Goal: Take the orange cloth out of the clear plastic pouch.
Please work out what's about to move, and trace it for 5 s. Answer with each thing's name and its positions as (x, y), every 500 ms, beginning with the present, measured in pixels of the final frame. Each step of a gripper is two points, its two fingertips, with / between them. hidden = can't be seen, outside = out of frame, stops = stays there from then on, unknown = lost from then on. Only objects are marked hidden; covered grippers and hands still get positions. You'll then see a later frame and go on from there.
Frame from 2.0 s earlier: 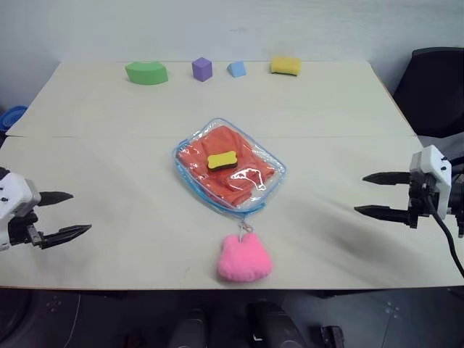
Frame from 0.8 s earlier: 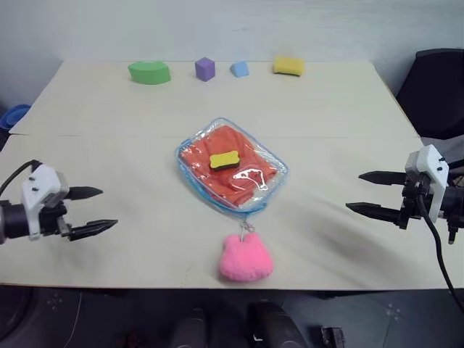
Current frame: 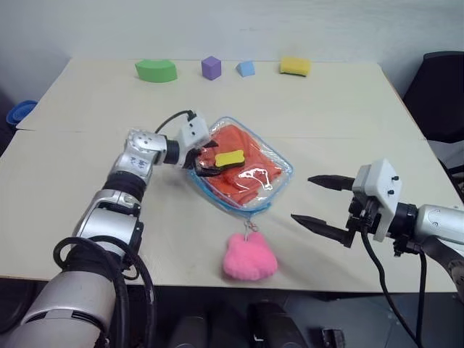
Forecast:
yellow and black eraser: (226, 160) (217, 156) (185, 156) (135, 173) (85, 191) (65, 198) stops
clear plastic pouch with blue trim: (233, 167) (233, 167) (233, 167) (233, 167) (233, 167) (231, 168) (228, 170) (224, 172) (216, 179) (211, 181) (211, 181)
orange cloth: (229, 165) (229, 165) (229, 165) (229, 165) (229, 165) (227, 166) (223, 168) (219, 171) (212, 178) (208, 179) (208, 180)
left gripper: (218, 144)/(222, 172) (215, 147)/(224, 163) (190, 144)/(207, 156) (164, 143)/(179, 164) (138, 142)/(152, 172) (158, 145)/(164, 174) (167, 162)/(171, 181) (177, 179)/(178, 187) (173, 196)/(173, 202) (165, 199)/(166, 211) (163, 196)/(167, 213)
right gripper: (307, 179)/(291, 215) (304, 176)/(287, 213) (292, 176)/(278, 213) (286, 178)/(275, 214) (281, 179)/(272, 215) (285, 182)/(274, 216) (289, 184)/(277, 219) (294, 187)/(279, 221) (290, 187)/(277, 221) stops

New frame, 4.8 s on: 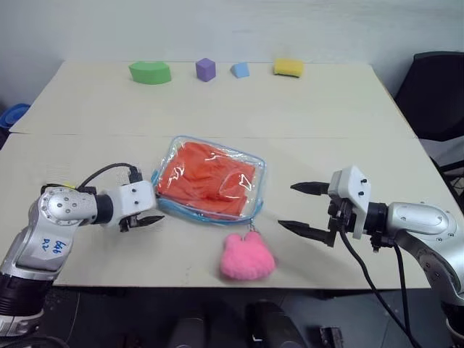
clear plastic pouch with blue trim: (211, 181) (212, 181) (212, 181) (212, 182) (215, 182) (217, 181) (217, 181) (216, 180) (215, 177) (222, 174) (229, 176)
orange cloth: (207, 180) (208, 179) (208, 179) (208, 180) (211, 179) (212, 179) (212, 179) (212, 178) (211, 176) (217, 173) (224, 174)
pink plush keychain: (246, 257) (246, 257) (246, 255) (246, 244) (248, 239) (253, 238) (253, 235) (243, 232) (226, 229) (185, 221) (141, 209)
left gripper: (160, 195)/(165, 216) (169, 197)/(171, 208) (177, 201)/(177, 206) (183, 209)/(184, 215) (197, 211)/(196, 226) (230, 222)/(224, 240) (239, 229)/(235, 240) (225, 226)/(224, 232) (207, 225)/(205, 231) (162, 220)/(162, 227) (119, 213)/(120, 218)
right gripper: (290, 186)/(278, 221) (288, 188)/(276, 223) (288, 189)/(276, 223) (287, 186)/(276, 222) (289, 192)/(281, 228) (291, 191)/(284, 228) (280, 181)/(276, 216) (268, 178)/(268, 203) (265, 189)/(266, 198) (271, 191)/(272, 195) (278, 194)/(280, 198)

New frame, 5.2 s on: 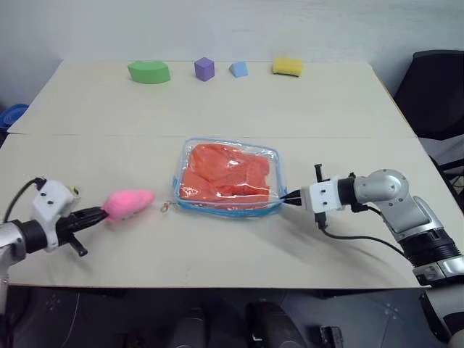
clear plastic pouch with blue trim: (230, 178) (232, 178) (232, 178) (236, 180) (245, 182) (253, 183) (251, 182) (249, 180) (249, 178) (254, 173) (266, 174)
orange cloth: (225, 176) (227, 177) (227, 177) (230, 178) (238, 180) (247, 182) (245, 180) (242, 176) (246, 176) (255, 181) (262, 229)
pink plush keychain: (128, 204) (148, 205) (149, 207) (155, 206) (162, 209) (175, 214) (176, 214) (181, 216) (189, 215) (186, 212) (191, 214)
left gripper: (107, 210)/(108, 215) (90, 175)/(104, 186) (174, 185)/(175, 208) (201, 194)/(199, 210) (213, 196)/(214, 201) (226, 199)/(229, 204) (230, 196)/(232, 201) (234, 191)/(236, 196) (233, 183)/(236, 188) (220, 178)/(221, 183) (223, 170)/(224, 173)
right gripper: (280, 197)/(281, 201) (291, 188)/(290, 218) (286, 194)/(284, 230) (282, 201)/(278, 236) (274, 201)/(269, 233) (254, 199)/(251, 220) (248, 194)/(244, 214) (241, 182)/(236, 210) (242, 196)/(242, 206) (258, 204)/(260, 209) (283, 254)/(286, 260)

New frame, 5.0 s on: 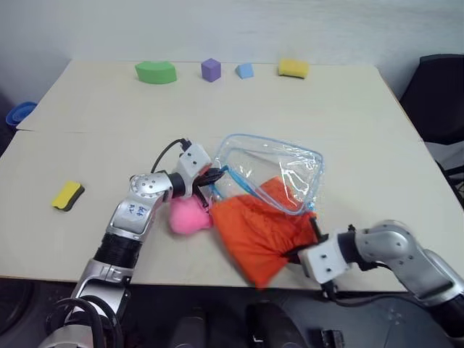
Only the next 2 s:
clear plastic pouch with blue trim: (266, 174) (242, 175) (231, 181) (237, 182) (238, 184)
orange cloth: (262, 229) (291, 268) (342, 191) (346, 195) (348, 199)
pink plush keychain: (191, 214) (179, 210) (170, 225) (176, 232) (182, 236)
left gripper: (223, 170)/(224, 173) (199, 167)/(199, 171) (195, 194)/(197, 197) (205, 199)/(207, 203) (181, 189)/(190, 210)
right gripper: (283, 254)/(286, 260) (324, 268)/(326, 275) (374, 196)/(373, 201) (347, 214)/(344, 219) (375, 207)/(360, 231)

